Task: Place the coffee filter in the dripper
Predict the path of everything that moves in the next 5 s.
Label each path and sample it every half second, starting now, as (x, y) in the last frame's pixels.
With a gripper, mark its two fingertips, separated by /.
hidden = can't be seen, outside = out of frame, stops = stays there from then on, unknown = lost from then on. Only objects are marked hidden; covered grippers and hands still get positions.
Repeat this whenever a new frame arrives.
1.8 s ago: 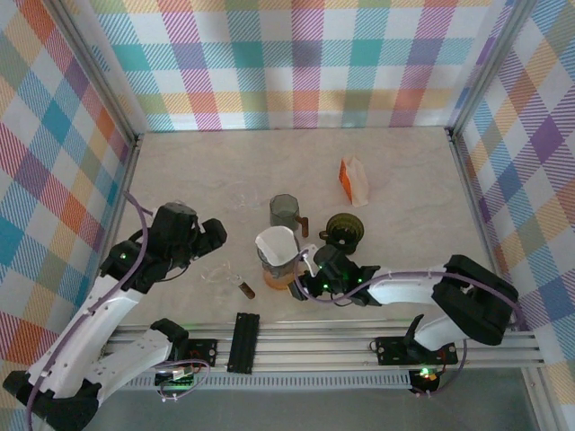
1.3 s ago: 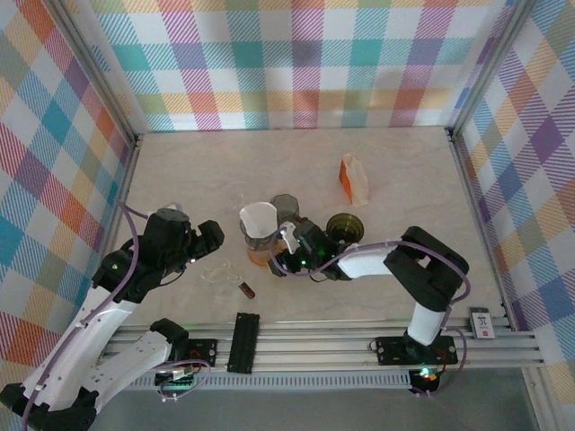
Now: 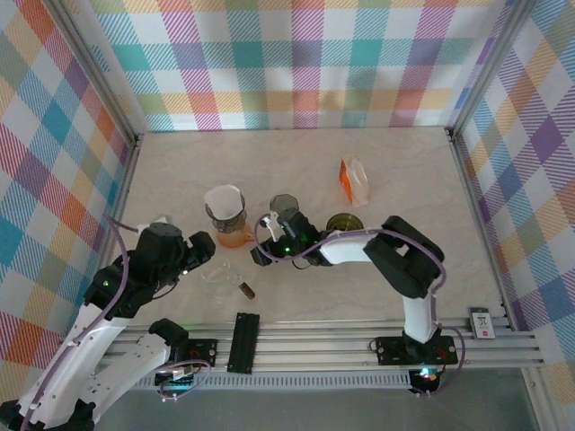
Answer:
clear glass server with wooden handle: (224, 276) (224, 276) (245, 275) (274, 273) (294, 272) stops
dark green dripper: (343, 233) (343, 233) (343, 233) (343, 233) (343, 233) (343, 233) (344, 233) (348, 233) (344, 213) (304, 245) (293, 250)
robot's left gripper: (179, 256)/(207, 241) (196, 274)/(211, 266) (220, 268)/(226, 266) (264, 264)/(268, 264) (275, 263)/(284, 263) (277, 248)/(302, 247) (243, 238)/(277, 236) (216, 239)/(249, 235) (199, 235)/(232, 228) (191, 237)/(225, 230) (192, 239)/(225, 231)
robot's right gripper: (253, 252)/(267, 241) (272, 252)/(288, 242) (295, 250)/(315, 241) (321, 249)/(344, 242) (334, 252)/(359, 247) (337, 235)/(364, 234) (357, 224)/(375, 231) (358, 230)/(360, 231) (364, 214)/(366, 215) (317, 235)/(319, 235) (306, 241)/(308, 241)

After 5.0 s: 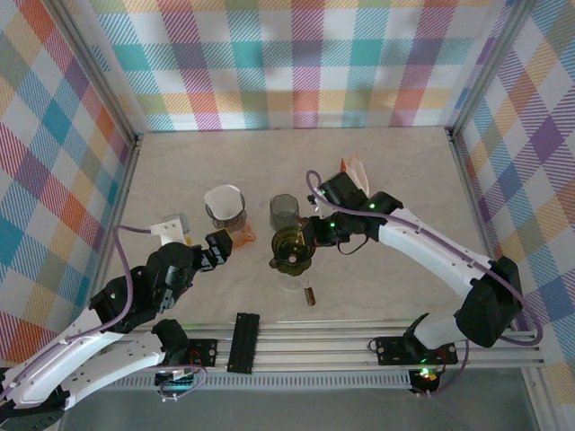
white paper coffee filter: (357, 180) (357, 180) (357, 180) (357, 180) (357, 180) (357, 180) (357, 180) (357, 180) (359, 186) (362, 192) (358, 201)
robot's right gripper: (304, 241)/(306, 241) (303, 243)/(306, 242) (296, 244)/(312, 241) (317, 215)/(341, 214) (348, 181)/(359, 182) (345, 175)/(353, 175) (346, 178)/(353, 178) (347, 178)/(352, 177) (349, 177)/(349, 177) (355, 182)/(356, 182) (357, 196)/(358, 196)

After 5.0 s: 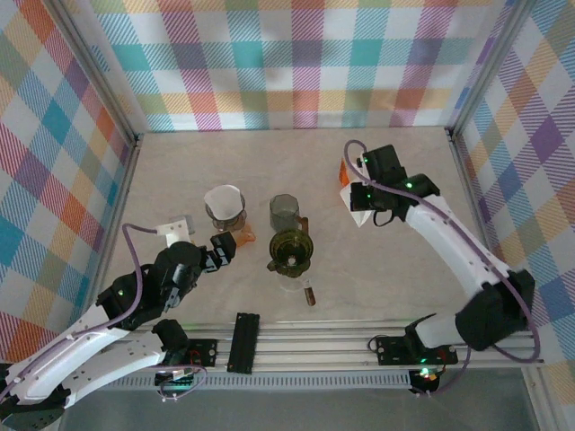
white paper coffee filter: (358, 201) (325, 216) (313, 236) (301, 241) (294, 247) stops
robot's left gripper: (195, 242)/(228, 234) (199, 242)/(232, 235) (198, 241)/(232, 235) (196, 242)/(229, 237) (196, 242)/(229, 237) (198, 243)/(231, 238) (222, 242)/(252, 241) (258, 248)/(275, 251) (262, 250)/(275, 252) stops
robot's right gripper: (357, 196)/(358, 196) (336, 213)/(337, 212) (314, 230)/(314, 230) (293, 241)/(294, 241) (288, 252)/(289, 252) (283, 253)/(292, 246) (292, 249)/(313, 234) (307, 235)/(319, 228) (305, 235)/(309, 233) (302, 238)/(310, 233) (291, 244)/(314, 230)

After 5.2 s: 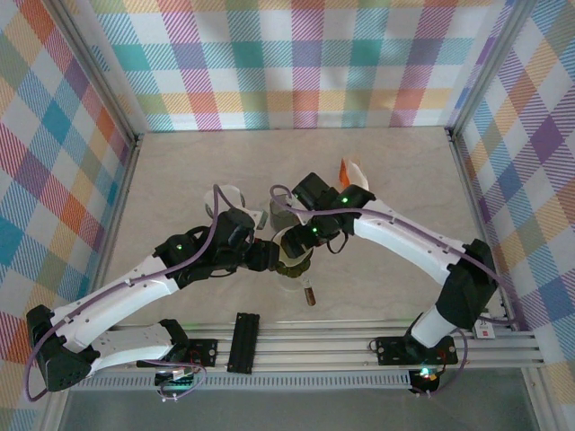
robot's left gripper: (263, 249)/(277, 251) (263, 251)/(277, 253) (256, 245)/(275, 246) (258, 245)/(270, 245) (262, 245)/(273, 244) (264, 248)/(273, 248) (264, 248)/(273, 248) (264, 249)/(273, 249) (252, 243)/(273, 242) (229, 243)/(258, 242) (226, 244)/(255, 242)
robot's right gripper: (289, 249)/(312, 236) (290, 255)/(312, 242) (290, 256)/(313, 243) (290, 255)/(313, 243) (290, 255)/(313, 243) (288, 253)/(311, 241) (288, 258)/(312, 245) (291, 247)/(315, 234) (305, 218)/(333, 208) (308, 205)/(333, 202) (287, 195)/(308, 194)

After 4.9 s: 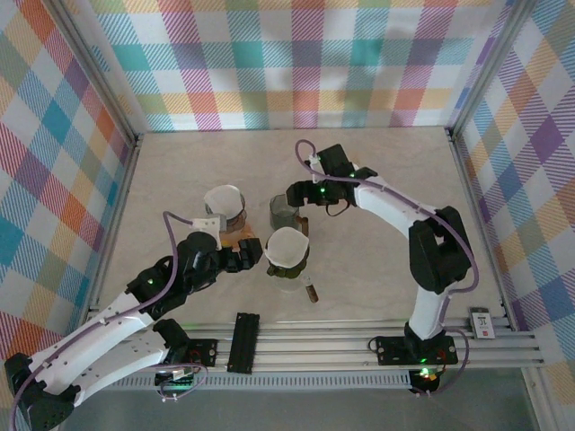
grey glass pitcher with wooden handle: (287, 215) (287, 215) (285, 214) (290, 215) (320, 219) (343, 232) (357, 245) stops
robot's left gripper: (228, 243)/(257, 241) (224, 245)/(253, 243) (223, 245)/(252, 243) (222, 246)/(252, 243) (222, 251)/(251, 247) (220, 259)/(251, 253) (218, 264)/(249, 257) (218, 264)/(249, 257) (220, 268)/(249, 260) (214, 270)/(243, 261) (210, 271)/(239, 261)
robot's right gripper: (291, 198)/(314, 196) (284, 198)/(301, 197) (286, 202)/(295, 201) (294, 203)/(297, 203) (329, 206)/(331, 206) (365, 231)/(368, 231) (366, 234)/(373, 234) (357, 224)/(380, 225) (343, 240)/(368, 237) (301, 190)/(324, 187) (258, 182)/(275, 179)

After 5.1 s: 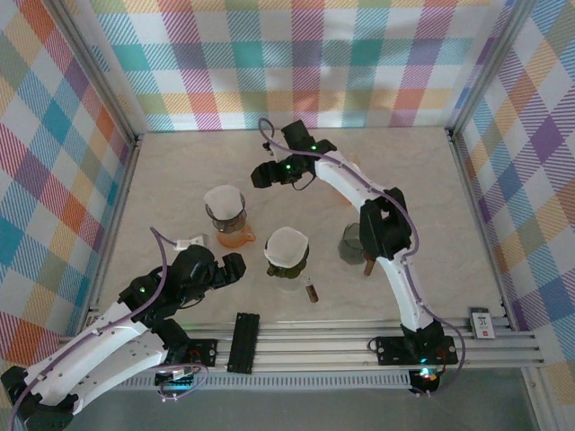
clear glass dripper: (244, 198) (244, 198) (245, 197) (262, 200) (297, 206) (328, 212) stops
robot's left gripper: (209, 271)/(239, 261) (209, 272)/(238, 262) (209, 273)/(238, 263) (209, 274)/(238, 262) (210, 273)/(239, 262) (217, 274)/(246, 263) (222, 276)/(250, 266) (238, 277)/(261, 269) (243, 277)/(266, 271) (238, 279)/(262, 272) (239, 287)/(261, 280)
robot's right gripper: (255, 183)/(272, 179) (250, 191)/(263, 189) (253, 191)/(257, 191) (263, 184)/(264, 184) (306, 196)/(307, 196) (342, 209)/(346, 209) (338, 197)/(357, 200) (344, 221)/(365, 222) (344, 251)/(364, 248) (330, 278)/(352, 271) (309, 296)/(332, 285)

